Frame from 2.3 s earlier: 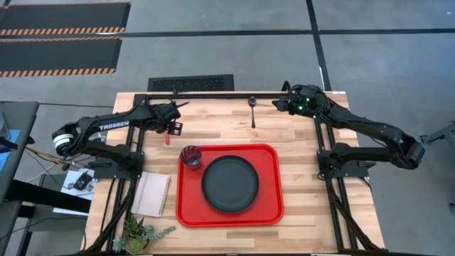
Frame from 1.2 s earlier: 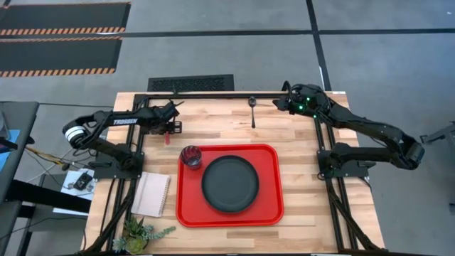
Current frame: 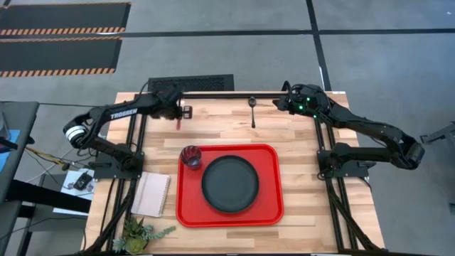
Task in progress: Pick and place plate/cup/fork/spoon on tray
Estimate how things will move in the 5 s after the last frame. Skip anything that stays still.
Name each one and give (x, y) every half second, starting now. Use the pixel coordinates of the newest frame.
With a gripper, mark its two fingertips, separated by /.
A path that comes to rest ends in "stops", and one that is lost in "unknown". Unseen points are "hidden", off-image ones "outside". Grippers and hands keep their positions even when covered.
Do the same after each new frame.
fork with pink handle: (180, 110) (203, 83) (229, 105) (241, 115) (248, 117) (249, 117) (252, 118) (267, 144) (274, 176) (272, 183) (269, 188)
robot's left gripper: (180, 116)/(181, 116) (202, 89)/(203, 89) (227, 107)/(228, 108) (246, 118)/(247, 118) (249, 122)/(250, 122) (249, 123)/(250, 124) (248, 124)/(250, 125) (240, 130)/(244, 133) (224, 106)/(229, 109) (222, 104)/(227, 107) (222, 103)/(227, 106)
robot's right gripper: (272, 101)/(279, 103) (272, 101)/(279, 103) (270, 107)/(277, 109) (261, 109)/(265, 110) (254, 110)/(259, 110) (252, 106)/(255, 106) (254, 106)/(254, 106) (266, 129)/(266, 129) (271, 164)/(271, 164) (271, 173)/(271, 173) (267, 177)/(267, 177)

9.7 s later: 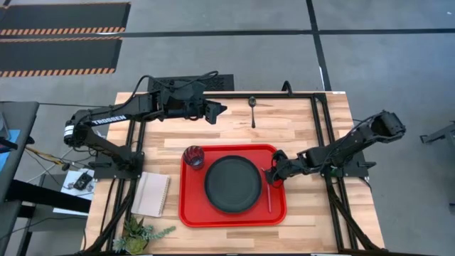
robot's left gripper: (220, 104)/(226, 107) (220, 104)/(226, 107) (220, 104)/(226, 107) (220, 104)/(225, 107) (218, 98)/(225, 100) (226, 98)/(233, 100) (224, 95)/(231, 96) (225, 95)/(232, 96) (246, 112)/(253, 112) (251, 112)/(258, 113) (230, 85)/(238, 88)
robot's right gripper: (266, 176)/(266, 176) (267, 176)/(267, 176) (269, 175)/(269, 175) (266, 167)/(267, 167) (270, 132)/(273, 131) (268, 116)/(274, 115) (254, 112)/(260, 110) (264, 108)/(270, 106) (274, 109)/(280, 107) (280, 112)/(285, 110) (260, 118)/(266, 115)

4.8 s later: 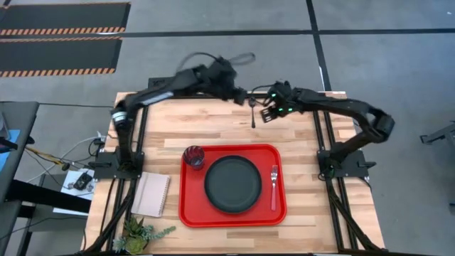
black spoon: (252, 112) (252, 112) (253, 112) (253, 110) (251, 106) (250, 100) (250, 111) (260, 135) (266, 170) (266, 183) (264, 184)
robot's left gripper: (239, 99)/(247, 101) (219, 74)/(227, 77) (215, 74)/(224, 77) (213, 72)/(221, 75) (205, 73)/(213, 76) (226, 89)/(231, 88) (240, 106)/(244, 105) (241, 115)/(244, 114) (234, 106)/(236, 105) (224, 90)/(226, 89) (223, 88)/(224, 86)
robot's right gripper: (269, 114)/(274, 112) (253, 118)/(261, 115) (251, 119)/(256, 117) (253, 117)/(253, 117) (252, 105)/(252, 105) (251, 100)/(251, 100) (246, 112)/(246, 112) (266, 138)/(266, 137) (275, 173)/(276, 173) (272, 183)/(272, 183) (266, 183)/(266, 183)

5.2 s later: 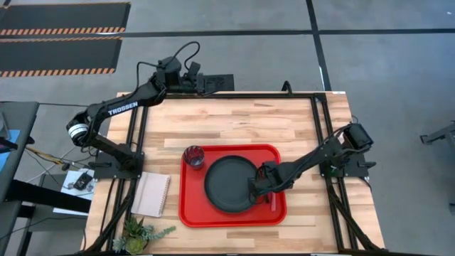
robot's left gripper: (223, 88)/(224, 86) (223, 88)/(224, 86) (223, 88)/(224, 86) (223, 88)/(224, 86) (222, 88)/(223, 86) (192, 69)/(192, 69) (169, 67)/(171, 67) (154, 79)/(157, 79) (154, 102)/(156, 102) (156, 109)/(159, 110) (158, 111)/(160, 112)
robot's right gripper: (265, 185)/(266, 185) (264, 187)/(265, 187) (265, 189)/(266, 189) (264, 189)/(267, 189) (272, 179)/(275, 179) (271, 137)/(273, 136) (283, 93)/(286, 92) (284, 103)/(285, 101) (291, 111)/(292, 110) (282, 125)/(283, 124) (293, 122)/(294, 120)

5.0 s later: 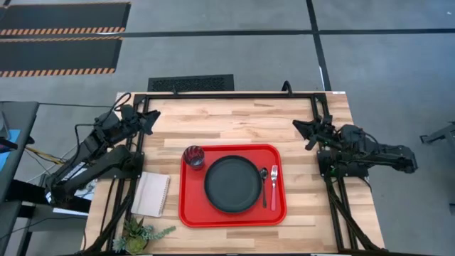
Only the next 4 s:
robot's left gripper: (158, 111)/(160, 112) (164, 121)/(167, 122) stops

